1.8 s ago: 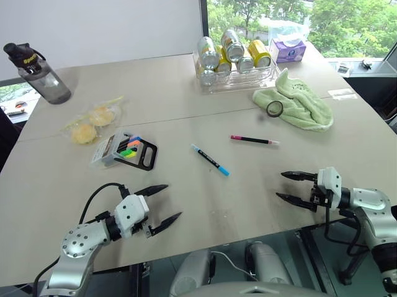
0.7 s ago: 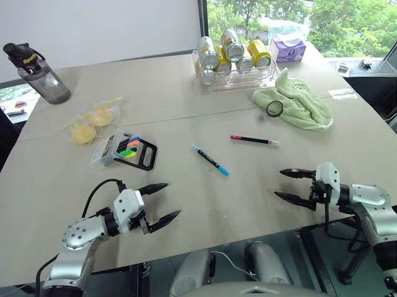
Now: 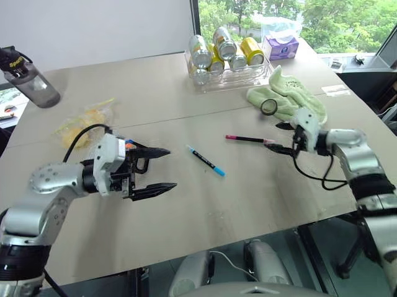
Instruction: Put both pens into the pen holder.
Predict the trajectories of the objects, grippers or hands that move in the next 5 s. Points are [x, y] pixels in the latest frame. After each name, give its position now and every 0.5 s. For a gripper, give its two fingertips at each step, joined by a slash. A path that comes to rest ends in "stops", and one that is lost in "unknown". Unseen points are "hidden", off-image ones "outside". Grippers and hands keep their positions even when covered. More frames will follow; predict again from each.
black pen with pink cap: [249, 139] [250, 135] [239, 132] [226, 124] [214, 113] [179, 103] [155, 113] [148, 121] [145, 121] hidden hidden
left gripper: [171, 152]/[177, 184] [174, 151]/[183, 183] [176, 127]/[194, 143] [188, 110]/[205, 113] [207, 100]/[215, 96] [182, 94]/[187, 95] [161, 107]/[165, 110] [154, 116]/[158, 118] [149, 118]/[154, 120] [146, 123]/[150, 125] [133, 122]/[148, 132]
right gripper: [275, 125]/[264, 145] [265, 135]/[261, 142] [254, 138]/[251, 142] [243, 134]/[239, 140] [231, 128]/[228, 135] [263, 125]/[257, 135] [278, 119]/[273, 129] [272, 118]/[270, 129] [267, 119]/[266, 130] stops

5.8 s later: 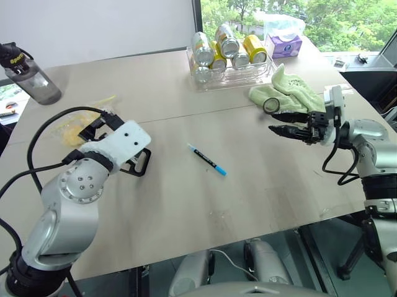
black pen with blue cap: [207, 160] [205, 160] [205, 160] [202, 150] [199, 137] [195, 135] [192, 131] [190, 137] [160, 131] hidden hidden
left gripper: [112, 121]/[144, 144] [142, 118]/[172, 134] [143, 181]/[163, 207] [148, 167]/[169, 184] [159, 150]/[181, 157] [185, 113]/[194, 108] [194, 119]/[199, 117] [195, 125]/[198, 125] [166, 124]/[170, 127] [154, 129]/[158, 132] [150, 132]/[154, 135]
right gripper: [271, 115]/[268, 127] [244, 135]/[240, 148] [213, 154]/[202, 179] [214, 152]/[205, 168] [213, 145]/[209, 152] [210, 142]/[206, 148] [215, 137]/[210, 145] [244, 131]/[236, 146] [270, 123]/[268, 139] [269, 117]/[270, 134] [266, 119]/[266, 135]

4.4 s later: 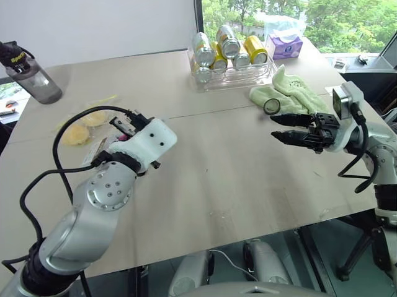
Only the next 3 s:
left gripper: [155, 129]/[159, 132] [150, 132]/[154, 135] [146, 135]/[150, 138] [135, 138]/[140, 142] [135, 136]/[145, 144] [153, 135]/[171, 148] [171, 135]/[196, 153]
right gripper: [270, 117]/[270, 133] [266, 119]/[267, 135] [265, 119]/[265, 135] [265, 118]/[265, 135] [265, 118]/[265, 135] stops

